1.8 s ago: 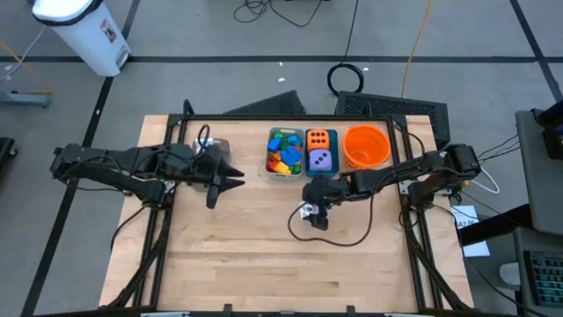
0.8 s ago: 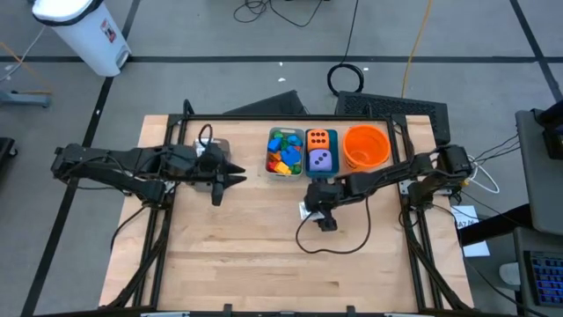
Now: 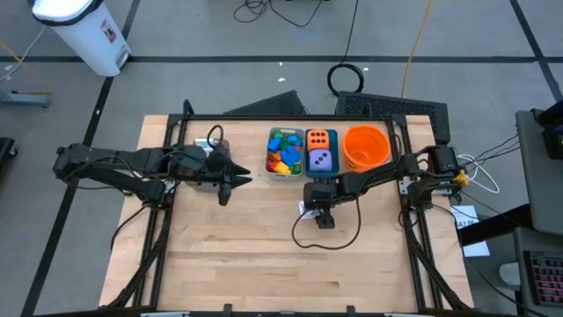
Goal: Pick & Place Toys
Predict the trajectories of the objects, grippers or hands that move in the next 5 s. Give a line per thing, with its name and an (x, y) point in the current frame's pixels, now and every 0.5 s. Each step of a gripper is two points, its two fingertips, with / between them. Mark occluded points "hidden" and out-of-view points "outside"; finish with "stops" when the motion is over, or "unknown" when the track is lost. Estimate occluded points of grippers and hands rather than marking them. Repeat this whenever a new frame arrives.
white and blue card box: (311, 209) (310, 203) (304, 181) (299, 169) (298, 168) (297, 167) (297, 166) (298, 166) (258, 161) (219, 159) (209, 158)
robot's left gripper: (251, 173)/(253, 180) (252, 171)/(254, 178) (268, 160)/(270, 164) (284, 163)/(287, 164) (291, 165)/(294, 166) (292, 164)/(295, 165) (292, 165)/(294, 166) (293, 164)/(294, 164) (266, 154)/(267, 155) (203, 159)/(206, 161) (211, 154)/(215, 155)
robot's right gripper: (315, 217)/(313, 198) (313, 213)/(312, 196) (303, 190)/(305, 171) (299, 180)/(302, 160) (299, 178)/(302, 158) (299, 178)/(301, 158) (298, 178)/(301, 158) (302, 176)/(305, 155) (318, 169)/(323, 148) (315, 173)/(321, 153) (316, 175)/(322, 157)

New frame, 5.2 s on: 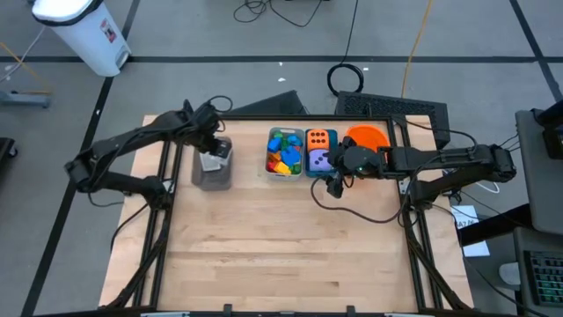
robot's left gripper: (216, 151)/(220, 152) (214, 150)/(218, 151) (216, 147)/(222, 148) (213, 142)/(222, 144) (217, 104)/(220, 109) (182, 115)/(184, 123) (188, 122)/(188, 127) (212, 134)/(213, 135) (212, 136)/(212, 137) (204, 138)/(204, 138) (205, 138)/(206, 138)
robot's right gripper: (316, 175)/(322, 157) (316, 175)/(322, 156) (316, 175)/(323, 157) (316, 175)/(323, 157) (316, 167)/(323, 149) (354, 140)/(359, 127) (350, 147)/(352, 142) (350, 148)/(350, 148) (355, 148)/(355, 148) stops

